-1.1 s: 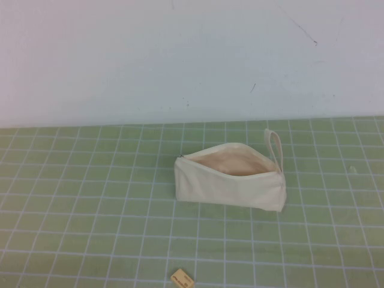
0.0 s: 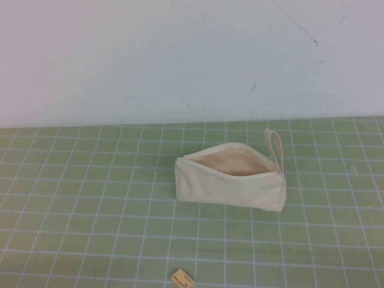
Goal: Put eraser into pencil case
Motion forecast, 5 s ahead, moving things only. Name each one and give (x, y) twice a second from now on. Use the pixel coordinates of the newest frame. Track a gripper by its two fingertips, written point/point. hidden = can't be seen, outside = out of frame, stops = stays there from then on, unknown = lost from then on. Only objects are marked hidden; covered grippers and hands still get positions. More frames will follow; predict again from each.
robot's left gripper: outside outside outside (13, 231)/(13, 231) (128, 239)/(128, 239) (165, 259)/(184, 283) (176, 264)/(194, 285) (172, 269)/(183, 283) (224, 155)/(237, 167) (232, 138)/(250, 155) (218, 49)/(218, 49)

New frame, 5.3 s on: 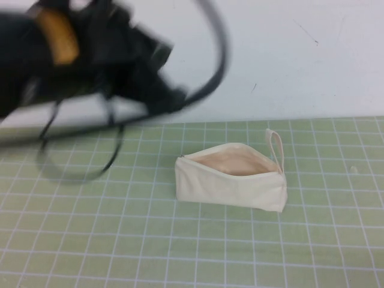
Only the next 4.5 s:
robot's left gripper: (158, 55)/(158, 55) (141, 192)/(141, 192) (98, 225)/(98, 225) outside outside outside outside outside outside unknown

